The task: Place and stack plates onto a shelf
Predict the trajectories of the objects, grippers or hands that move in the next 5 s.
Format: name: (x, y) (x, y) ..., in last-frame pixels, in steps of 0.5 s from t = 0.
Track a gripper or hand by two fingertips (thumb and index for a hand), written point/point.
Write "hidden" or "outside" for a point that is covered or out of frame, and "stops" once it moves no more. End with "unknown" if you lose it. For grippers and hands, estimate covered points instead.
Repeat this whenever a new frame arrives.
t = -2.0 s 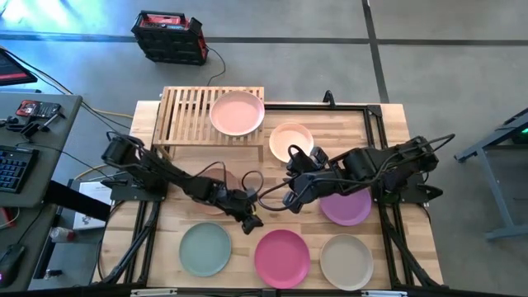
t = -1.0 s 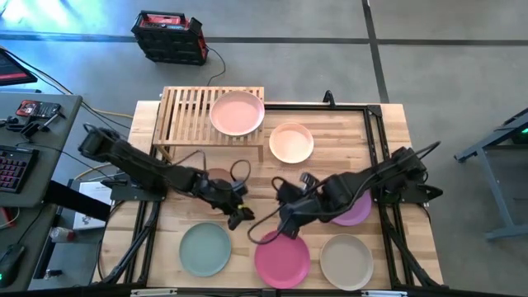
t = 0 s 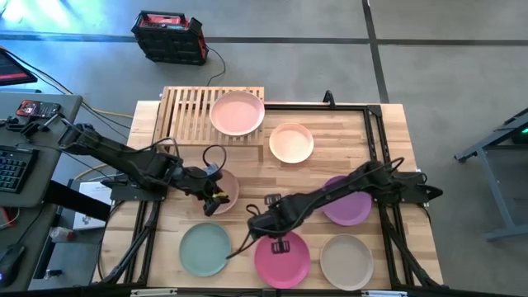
magenta plate: (282, 259) (282, 259) (282, 259) (281, 259) (280, 259) (279, 253) (279, 246) (279, 234) (273, 217) (270, 180) (270, 148)
robot's left gripper: (227, 197)/(229, 201) (227, 196)/(228, 200) (227, 196)/(228, 200) (227, 195)/(228, 199) (227, 195)/(228, 199) (227, 195)/(228, 199) (226, 195)/(227, 199) (219, 193)/(221, 196) (213, 186)/(214, 189) (214, 177)/(216, 180) (215, 167)/(218, 169)
robot's right gripper: (271, 229)/(270, 225) (272, 232)/(271, 229) (273, 234)/(272, 230) (272, 235)/(271, 231) (272, 233)/(272, 233) (274, 229)/(274, 229) (274, 220)/(274, 220) (278, 210)/(278, 210) (276, 191)/(276, 191) (277, 153)/(277, 153) (278, 123)/(278, 123)

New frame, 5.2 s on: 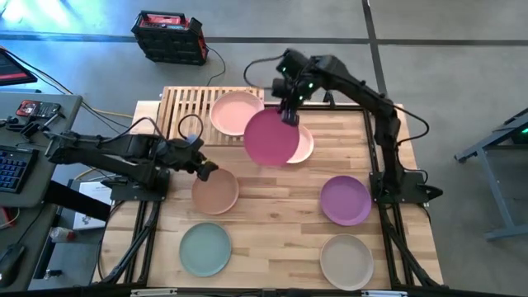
magenta plate: (271, 137) (263, 113) (249, 84) (242, 80) (238, 77) (236, 85) (236, 96) (236, 102) (237, 108) stops
robot's left gripper: (215, 165)/(218, 167) (215, 159)/(218, 161) (215, 156)/(218, 157) (214, 148)/(217, 150) stops
robot's right gripper: (278, 113)/(278, 113) (274, 87)/(274, 87) (266, 65)/(266, 65) (261, 67)/(261, 67) (258, 66)/(258, 66) (259, 76)/(259, 76) (258, 86)/(258, 86) (257, 94)/(257, 94) (256, 96)/(256, 96) (255, 97)/(258, 95) (256, 101)/(260, 99)

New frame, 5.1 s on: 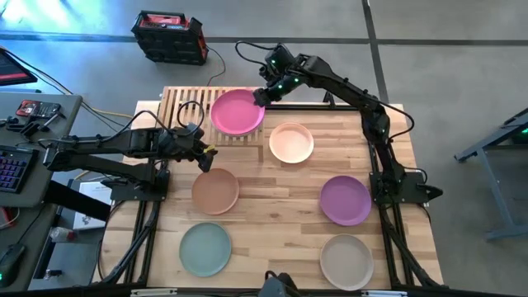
robot's right gripper: (255, 104)/(259, 102) (257, 101)/(260, 100) (263, 118)/(266, 115) (282, 141)/(287, 137) (292, 177)/(296, 173) (311, 219)/(315, 214) (323, 244)/(329, 240) (318, 256)/(325, 255) (319, 263)/(325, 261) stops

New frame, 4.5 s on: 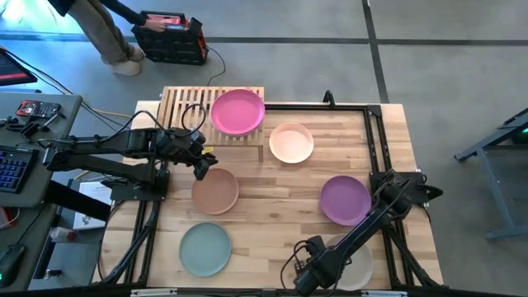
purple plate: (346, 200) (346, 200) (346, 200) (346, 200) (346, 200) (346, 200) (346, 200) (346, 200) (338, 196) (330, 180) (321, 143)
human hand: (160, 22)/(167, 26) (160, 22)/(167, 26) (160, 22)/(167, 26) (161, 21)/(167, 25) (155, 21)/(160, 26) (130, 26)/(132, 31) outside outside outside outside outside
robot's right gripper: (318, 264)/(324, 263) (318, 265)/(324, 263) (319, 260)/(325, 257) (319, 231)/(323, 227) (321, 210)/(325, 206) (322, 211)/(326, 207) (321, 213)/(325, 209) (324, 213)/(327, 211) (318, 210)/(318, 210) (314, 192)/(314, 192) (303, 159)/(303, 159)

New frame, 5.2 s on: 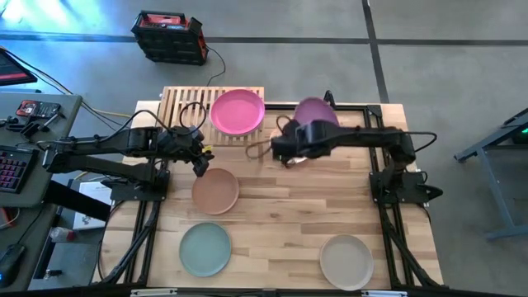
purple plate: (317, 124) (300, 78) (265, 75) (235, 76) (233, 88) (235, 99) (236, 103) (235, 106) stops
robot's right gripper: (300, 141)/(300, 141) (289, 102)/(289, 102) (266, 89)/(266, 89) (252, 101)/(252, 101) (249, 111)/(249, 111) (253, 119)/(253, 119) (256, 122)/(256, 122) (253, 122)/(253, 122) (253, 123)/(251, 120) (254, 124)/(252, 120) (254, 120)/(253, 116)

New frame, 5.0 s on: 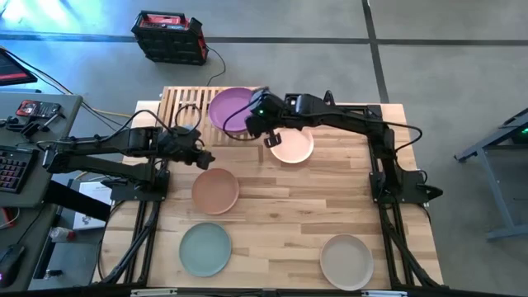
terracotta plate: (215, 191) (215, 191) (215, 191) (215, 191) (215, 191) (217, 192) (224, 193) (221, 192) (206, 188) (195, 172) (190, 157)
robot's left gripper: (211, 158)/(214, 159) (200, 172)/(203, 173) (192, 182)/(196, 182) (192, 180)/(195, 181) (193, 183)/(197, 184) (195, 185)/(197, 185) (204, 184)/(204, 184) (201, 179)/(201, 179) (187, 173)/(187, 173) (172, 159)/(172, 159) (164, 146)/(164, 146)
robot's right gripper: (254, 120)/(253, 116) (261, 124)/(263, 120) (266, 140)/(267, 136) stops

